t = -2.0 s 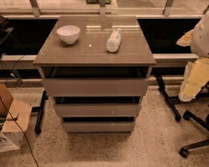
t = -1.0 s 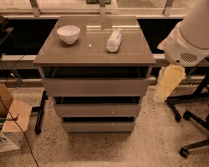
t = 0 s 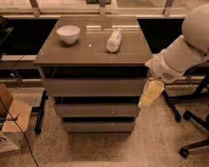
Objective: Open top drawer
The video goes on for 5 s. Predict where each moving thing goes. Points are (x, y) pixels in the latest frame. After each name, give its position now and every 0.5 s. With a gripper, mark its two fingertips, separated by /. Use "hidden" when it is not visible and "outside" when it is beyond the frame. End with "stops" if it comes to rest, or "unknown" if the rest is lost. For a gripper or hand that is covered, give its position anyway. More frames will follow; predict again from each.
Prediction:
gray top drawer: (95, 82) (95, 82) (95, 82) (95, 82) (95, 82) (95, 82) (95, 82) (95, 83) (95, 87) stops
robot gripper with yellow fingers: (142, 106)/(146, 65) (138, 107)/(143, 67) (134, 109)/(140, 71) (129, 106)/(136, 72) (125, 103)/(132, 72) (122, 100)/(129, 74) (121, 98)/(129, 75) (124, 92)/(127, 81) (124, 95)/(125, 87) (124, 96)/(124, 88) (123, 100)/(124, 87)

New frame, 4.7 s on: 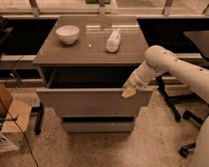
gray top drawer: (95, 88) (95, 88) (95, 88) (95, 89) (94, 92) (94, 92) (94, 94) (94, 95) stops
robot gripper with yellow fingers: (124, 96)/(124, 88) (123, 103)/(124, 87) (123, 108)/(124, 87) (123, 108)/(125, 90) (123, 108)/(124, 97) (124, 109)/(124, 97) (124, 114)/(124, 97) (125, 119)/(125, 95) (126, 123)/(126, 96) (128, 127)/(127, 100) (128, 129)/(127, 101)

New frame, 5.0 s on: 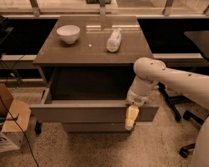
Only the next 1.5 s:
gray top drawer: (94, 96) (94, 98) (94, 100) (94, 101)
robot gripper with yellow fingers: (128, 129)/(127, 101) (129, 132)/(129, 104) (129, 135)/(131, 106) (129, 137)/(132, 108)

